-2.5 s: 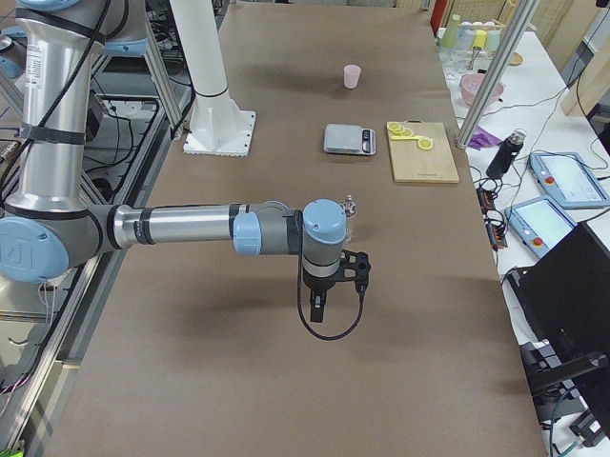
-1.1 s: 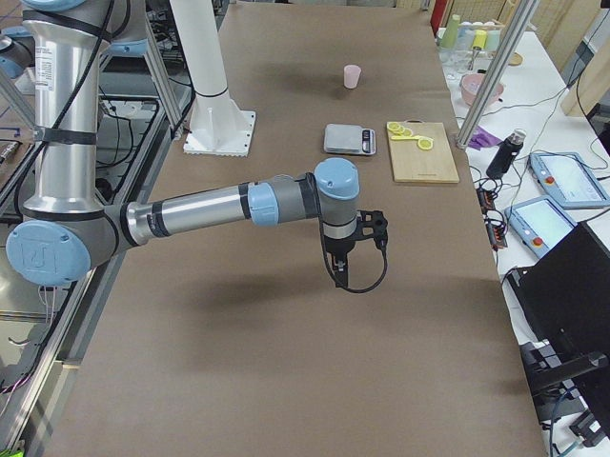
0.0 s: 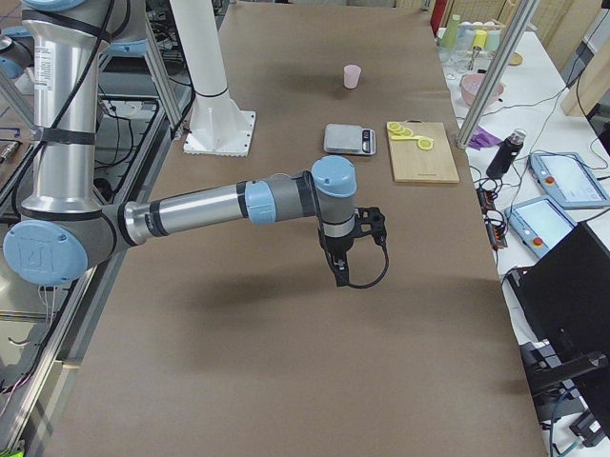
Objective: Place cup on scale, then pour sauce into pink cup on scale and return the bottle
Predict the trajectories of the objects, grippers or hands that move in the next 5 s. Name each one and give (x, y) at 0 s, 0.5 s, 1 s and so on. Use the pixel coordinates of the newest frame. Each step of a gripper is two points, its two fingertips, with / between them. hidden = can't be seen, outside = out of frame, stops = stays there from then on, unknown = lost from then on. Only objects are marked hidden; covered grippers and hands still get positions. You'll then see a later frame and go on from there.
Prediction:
pink plastic cup: (352, 76) (352, 76) (352, 76) (352, 76) (352, 76) (352, 76) (352, 76) (352, 77) (354, 82) (352, 96) (350, 112)
left gripper: (342, 287)/(343, 281) (341, 278)/(342, 273) (339, 270)/(340, 264) (337, 262)/(338, 256) stops
right gripper: outside outside outside (352, 51)/(352, 48) (355, 65)/(355, 62) (355, 68)/(355, 65) (353, 70)/(353, 67) (353, 72)/(353, 69) (355, 76)/(355, 73) (353, 89)/(353, 87) (350, 105)/(350, 103)

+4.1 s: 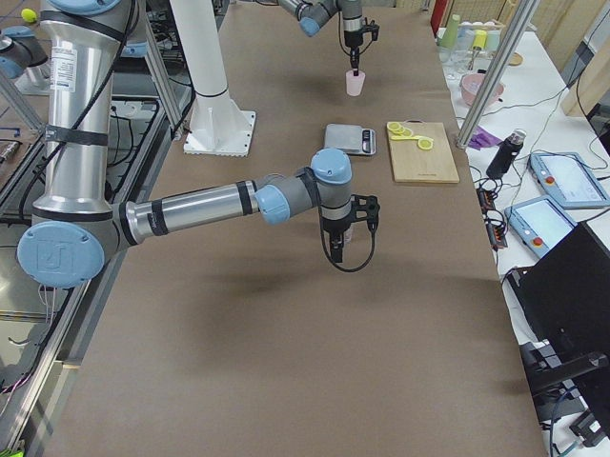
pink plastic cup: (355, 83) (352, 99) (349, 115) (347, 123) (346, 124) stops
left gripper: (336, 263)/(337, 257) (336, 263)/(337, 257) (336, 263)/(337, 257) (336, 263)/(337, 257) (336, 263)/(337, 257) (337, 263)/(338, 257) (337, 262)/(338, 256) (337, 262)/(338, 256) (340, 259)/(341, 253) (343, 256)/(343, 250) (333, 234)/(333, 228)
right gripper: (356, 76)/(356, 73) (352, 92)/(352, 89) (349, 108)/(349, 105) (347, 116)/(347, 113) (346, 118)/(346, 115) (346, 119)/(346, 116) (345, 120)/(345, 116) (345, 121)/(345, 117) (347, 113)/(347, 109) (350, 103)/(350, 99) (356, 68)/(356, 64)

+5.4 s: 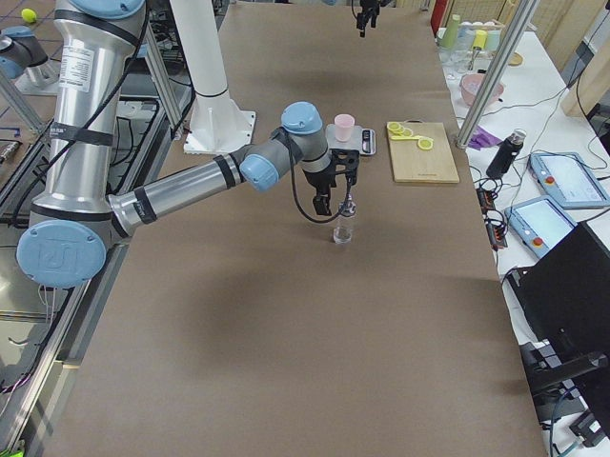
left gripper: (325, 215)/(325, 208) (322, 210)/(322, 202) (322, 211)/(322, 201) (323, 215)/(323, 204) (328, 223)/(329, 207) (333, 231)/(335, 210) (337, 234)/(338, 211) (339, 235)/(340, 212) (342, 237)/(342, 214) (346, 236)/(346, 216) (350, 234)/(350, 217)

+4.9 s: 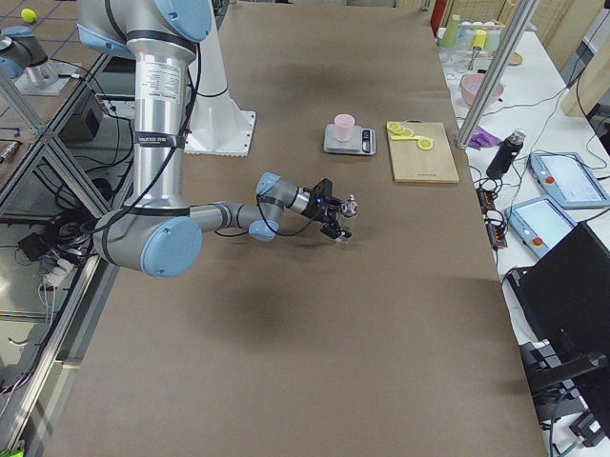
clear glass sauce bottle: (346, 221) (347, 216) (347, 212) (348, 208) (348, 204) (350, 198) (352, 193) (353, 194) (354, 193) (354, 183) (353, 167)
left gripper: (350, 235)/(350, 218) (352, 230)/(351, 213) (354, 225)/(353, 208) (356, 220)/(354, 204) (357, 217)/(355, 201) (360, 210)/(358, 195) (362, 206)/(359, 191) (363, 207)/(359, 191) (364, 205)/(361, 191) (364, 193)/(361, 181) (363, 174)/(359, 164)

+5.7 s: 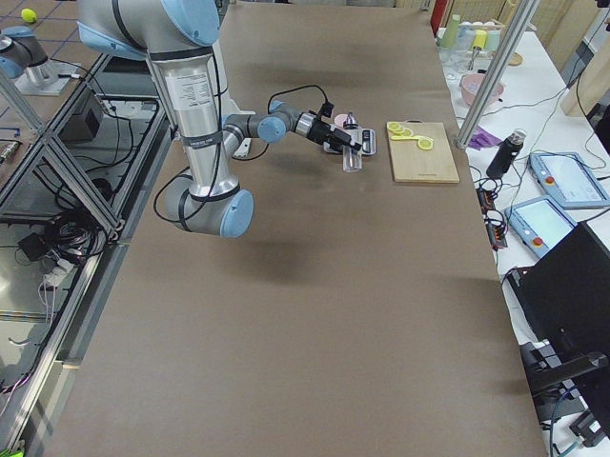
clear glass sauce bottle: (352, 145) (352, 139) (356, 136) (361, 135) (366, 132) (369, 130) (371, 128) (368, 126) (365, 124) stops
left gripper: (360, 148)/(357, 138) (361, 138)/(357, 128) (365, 134)/(361, 124) (369, 130)/(364, 121) (374, 125)/(369, 118) (377, 122)/(372, 116) (379, 119)/(373, 113) (377, 117)/(370, 112) (374, 115)/(367, 111) (373, 112)/(366, 111) (372, 110)/(364, 113)

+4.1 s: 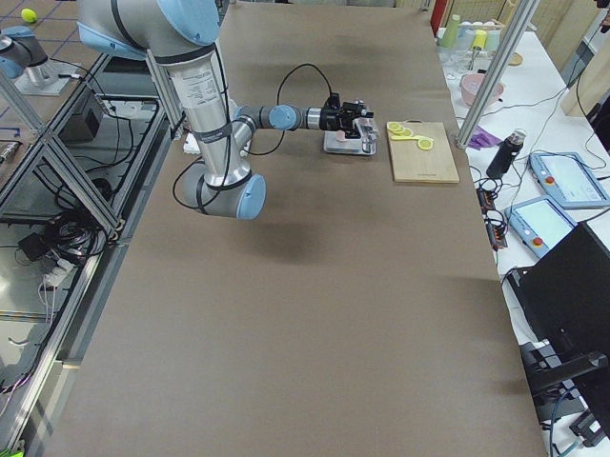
left gripper: (374, 114)/(367, 110) (373, 112)/(365, 112) (372, 110)/(364, 113) (374, 108)/(365, 114) (377, 106)/(369, 115) stops

